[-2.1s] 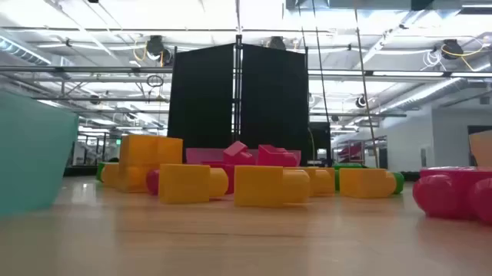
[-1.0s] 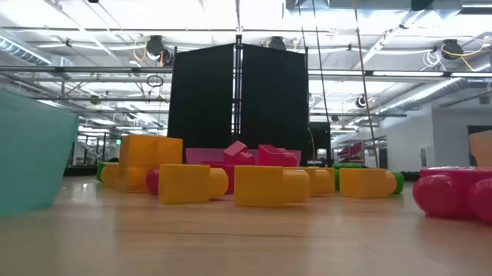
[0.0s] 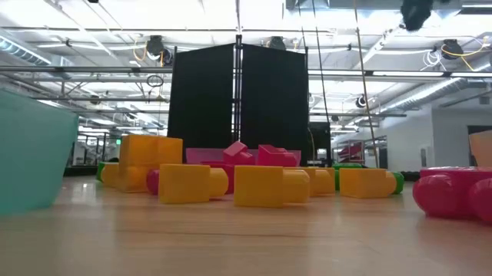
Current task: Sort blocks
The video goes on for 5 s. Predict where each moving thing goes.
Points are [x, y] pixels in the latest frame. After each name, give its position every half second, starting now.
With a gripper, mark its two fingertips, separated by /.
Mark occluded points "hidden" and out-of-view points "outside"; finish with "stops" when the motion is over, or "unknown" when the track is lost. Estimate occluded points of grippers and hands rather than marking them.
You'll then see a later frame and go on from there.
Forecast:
robot's left gripper: outside outside outside outside outside [80, 18]/[79, 17] [112, 56]/[112, 56] [123, 73]/[123, 73] stops
robot's right gripper: outside [356, 58]/[356, 59] [347, 88]/[347, 89] [343, 35]/[343, 36] [349, 23]/[348, 24] [365, 47]/[365, 48] [380, 77]/[380, 78] outside [401, 82]/[394, 90] [384, 143]/[357, 143] [397, 188]/[369, 181]

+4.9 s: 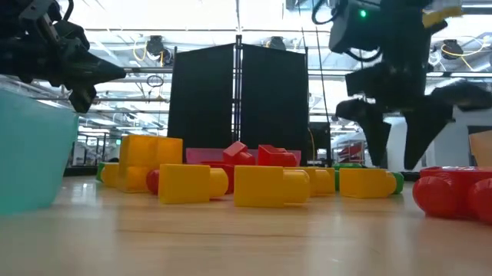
small green block: [384, 182] hidden hidden [381, 180] [302, 97] [215, 25] [118, 0] hidden hidden hidden hidden
robot's left gripper: [119, 73]/[119, 73] [119, 73]/[119, 73] [119, 75]/[119, 75] [120, 77]/[120, 77] [120, 78]/[120, 77] [120, 78]/[120, 77] [119, 79]/[119, 79] [120, 81]/[120, 80] [121, 81]/[120, 81] [122, 82]/[122, 82] [98, 95]/[98, 95]
robot's right gripper: [401, 181]/[372, 176] [385, 190]/[361, 180] [385, 189]/[361, 180] [392, 204]/[376, 198] [346, 165]/[339, 163] [208, 36]/[212, 47] outside/[64, 3] outside outside outside [219, 74]/[220, 78]

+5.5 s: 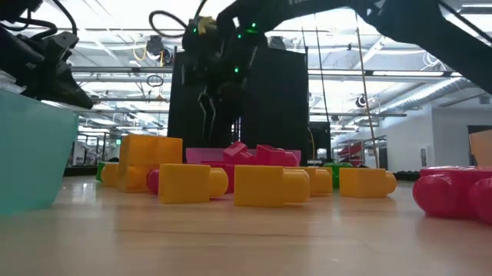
long green block: hidden hidden hidden [171, 93] [91, 5] [0, 12] hidden hidden hidden hidden hidden
yellow single-stud block: [271, 186] [271, 186] [271, 186] [271, 186] [271, 186] [271, 186] [271, 186] [271, 186] [271, 186] [271, 186] [284, 120]
robot's right gripper: [209, 146]/[205, 143] [206, 179]/[200, 174] [212, 185]/[210, 182] [180, 93]/[182, 96] outside outside outside outside/[148, 6] [221, 98]/[221, 111] [233, 200]/[239, 192] [262, 183]/[264, 180]

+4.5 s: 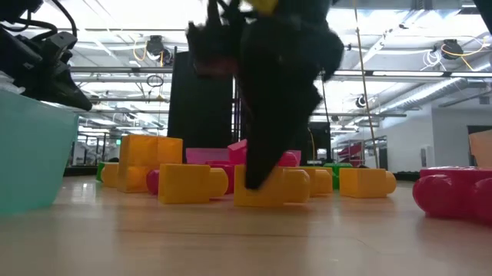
yellow single-stud block: [271, 186] [284, 120] [346, 51] hidden hidden hidden hidden hidden hidden hidden hidden
yellow single-stud block: [367, 183] [367, 183] [367, 183] [367, 183] [367, 183] [367, 183] [369, 183] [374, 183] [377, 183] hidden hidden
robot's right gripper: [233, 200]/[239, 192] [262, 183]/[264, 180] [415, 44]/[412, 51] outside outside [403, 13]/[394, 40] [356, 108]/[337, 116] [367, 209]/[342, 197] [361, 185]/[354, 182] [482, 71]/[472, 80] outside

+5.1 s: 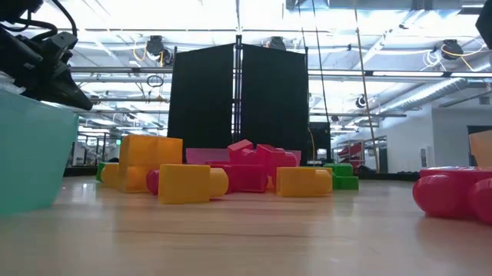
red two-stud block: [461, 195] [461, 195] [461, 195] [461, 195] [463, 195] [467, 194] [404, 156] [271, 102] [255, 121] hidden hidden
robot's right gripper: outside outside/[490, 45] [445, 86]/[406, 120] outside/[438, 177] [434, 181]/[419, 181] [456, 247]/[444, 230] [388, 204]/[387, 201] [227, 93]/[234, 95] [245, 121]/[253, 123] [237, 133]/[253, 138] [291, 95]/[303, 97]

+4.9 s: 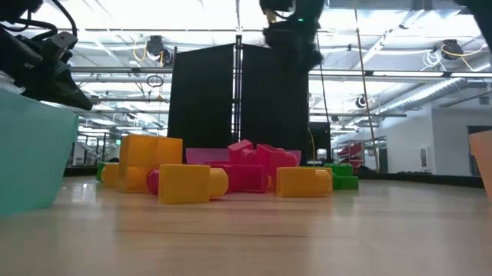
large green block: [336, 176] [336, 176] [336, 176] [347, 175] [359, 174] [265, 135] [145, 88] [26, 40] hidden hidden hidden
small red block: [243, 153] [243, 153] [243, 153] [238, 153] [234, 153] stops
robot's right gripper: [282, 91]/[293, 93] [323, 134]/[340, 140] [323, 162]/[343, 168] [323, 197]/[344, 200] [337, 198]/[346, 198] [284, 119]/[292, 123] [125, 27]/[136, 43] outside outside [95, 29]/[112, 52] [143, 111]/[144, 118]

